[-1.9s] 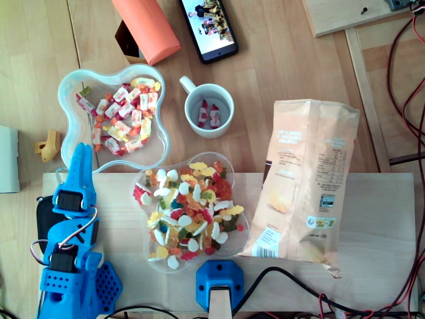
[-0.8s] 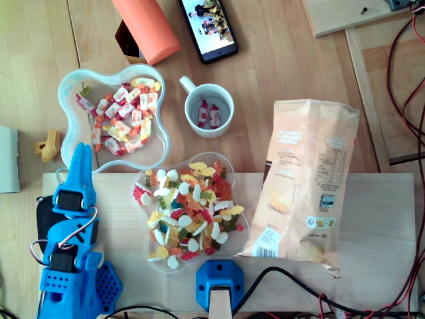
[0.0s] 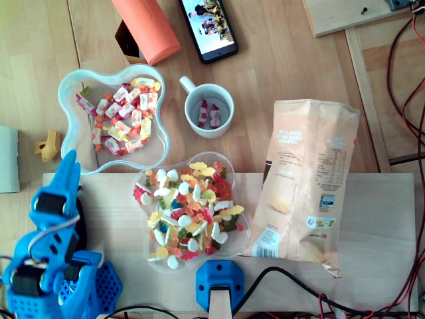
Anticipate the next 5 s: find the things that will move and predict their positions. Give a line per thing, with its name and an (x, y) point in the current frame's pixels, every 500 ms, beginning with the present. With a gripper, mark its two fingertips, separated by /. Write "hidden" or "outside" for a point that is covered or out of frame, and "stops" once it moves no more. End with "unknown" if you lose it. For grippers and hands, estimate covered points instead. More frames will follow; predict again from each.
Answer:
gripper: (79, 157)/(76, 147) (104, 152)/(109, 137) (107, 146)/(115, 133) (108, 146)/(121, 138) (112, 155)/(126, 147) (105, 138)/(118, 130) (104, 148)/(117, 141) (106, 153)/(118, 146) (104, 153)/(117, 146) (108, 143)/(120, 136) (109, 143)/(121, 136)

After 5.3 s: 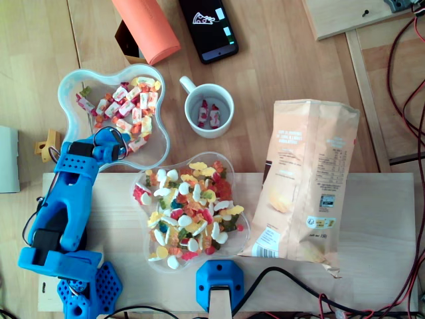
pink and white wrapped candy: hidden hidden hidden hidden hidden hidden (118, 116) (158, 115) (199, 114) (199, 99) (207, 103)
gripper: (114, 147)/(127, 140) (115, 152)/(127, 145) (115, 152)/(127, 145) (115, 152)/(123, 148) (115, 151)/(121, 148) (112, 135)/(118, 132) (125, 122)/(131, 119) (178, 145)/(182, 141) (205, 119)/(207, 116) (205, 103)/(207, 99) (214, 108)/(216, 105)

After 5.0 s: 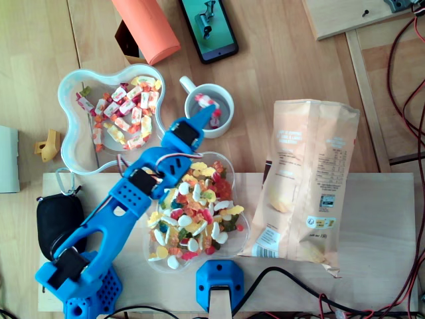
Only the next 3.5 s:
pink and white wrapped candy: (207, 103) (213, 109) (213, 108) (204, 112) (197, 115) stops
gripper: (214, 108)/(216, 105) (218, 114)/(221, 111) (218, 113)/(220, 110) (218, 113)/(222, 108) (215, 111)/(219, 105) (159, 122)/(159, 117) (90, 136)/(87, 131) (74, 142)/(70, 141)

